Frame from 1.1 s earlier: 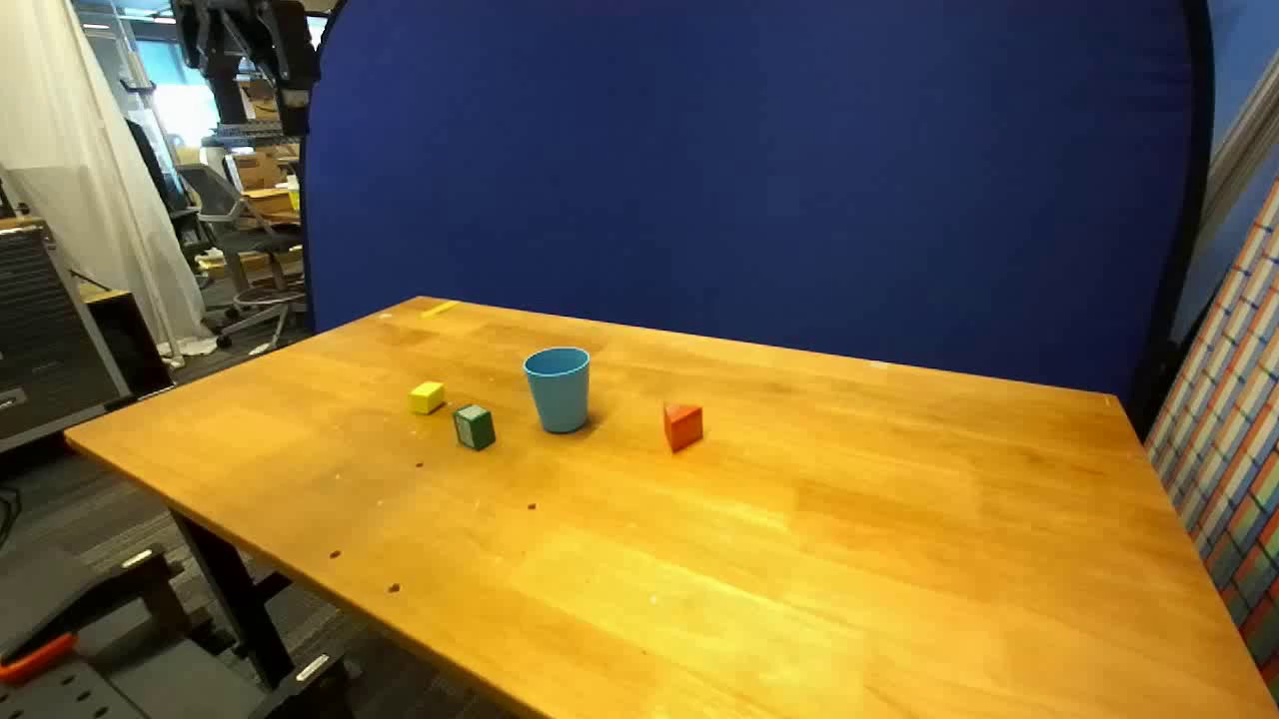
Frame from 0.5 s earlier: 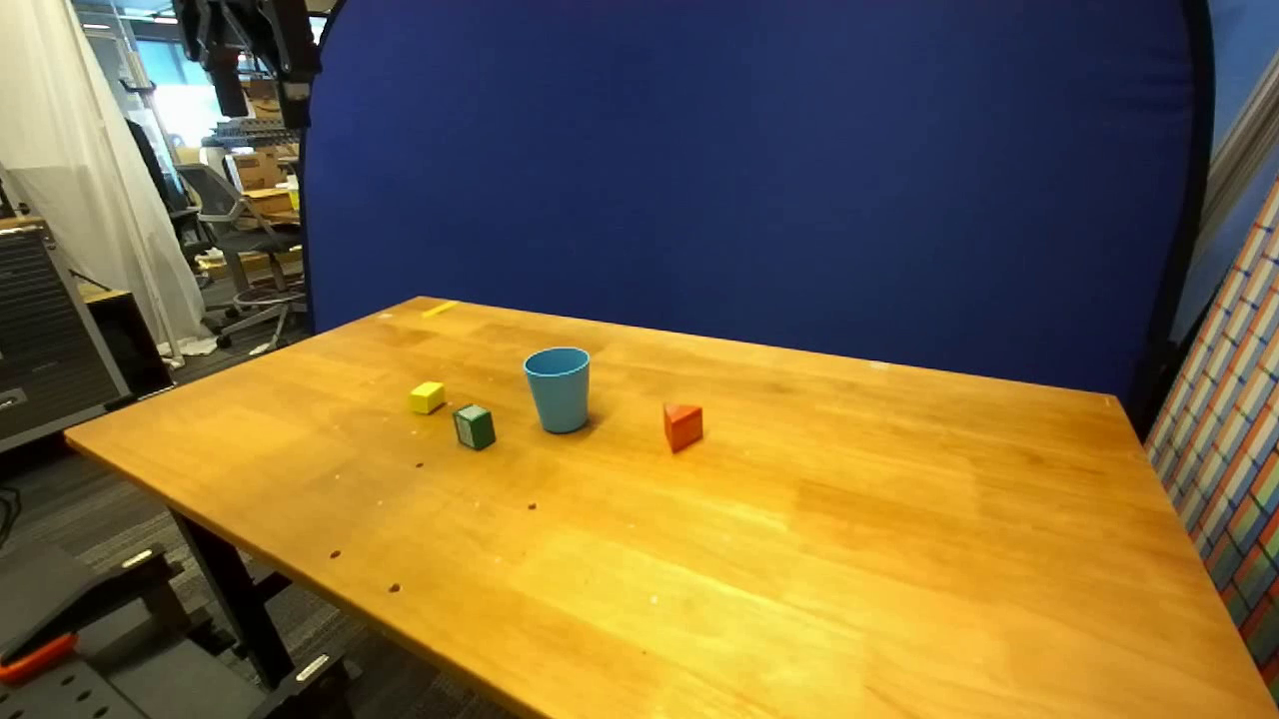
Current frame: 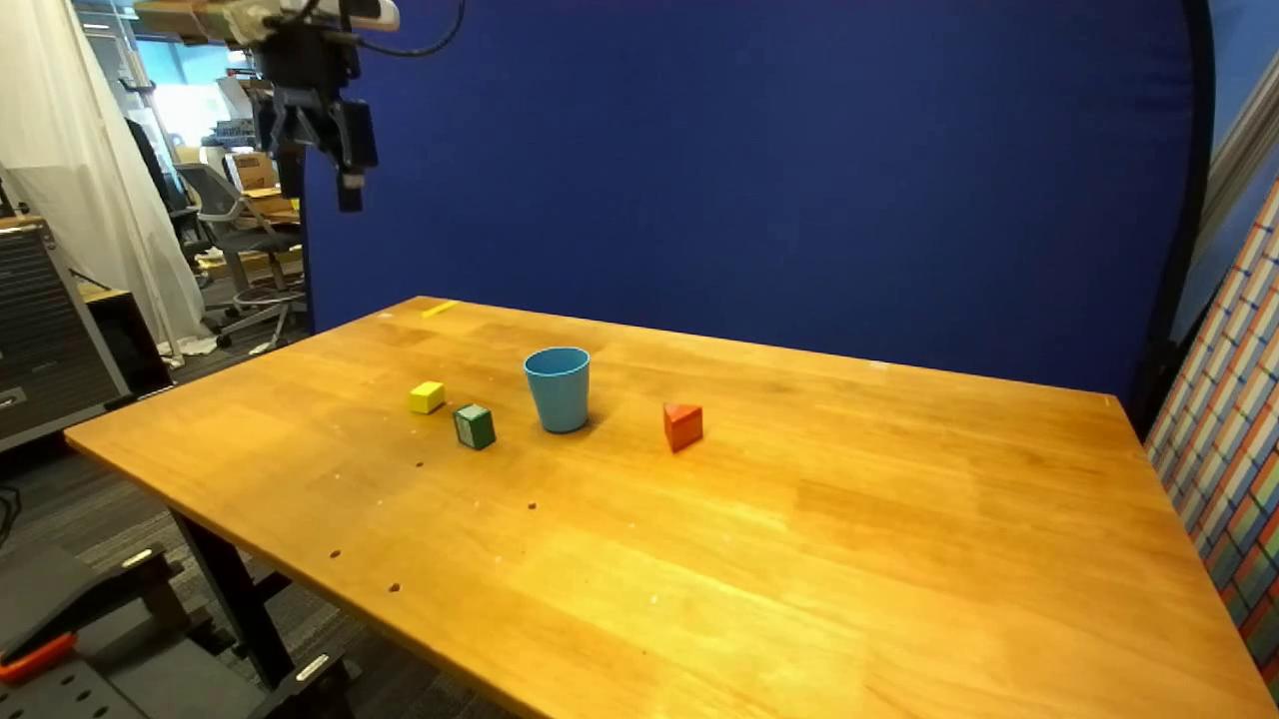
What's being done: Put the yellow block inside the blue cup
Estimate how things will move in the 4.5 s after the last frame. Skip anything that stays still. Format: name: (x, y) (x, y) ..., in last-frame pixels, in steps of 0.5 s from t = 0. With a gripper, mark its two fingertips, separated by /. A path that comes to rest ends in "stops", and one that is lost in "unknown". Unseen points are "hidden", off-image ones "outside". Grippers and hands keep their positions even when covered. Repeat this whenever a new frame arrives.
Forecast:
yellow block: (428, 397) (428, 397) (426, 397) (423, 396) (430, 388) (461, 361) (493, 334) (523, 329) hidden hidden
gripper: (352, 211)/(297, 200) (401, 332)/(356, 321) (435, 379)/(394, 366) (440, 401)/(404, 389) (433, 402)/(419, 397) (471, 323)/(458, 318) (504, 312)/(497, 306) (528, 349)/(523, 341) (555, 348)/(548, 336) (536, 349)/(518, 324)

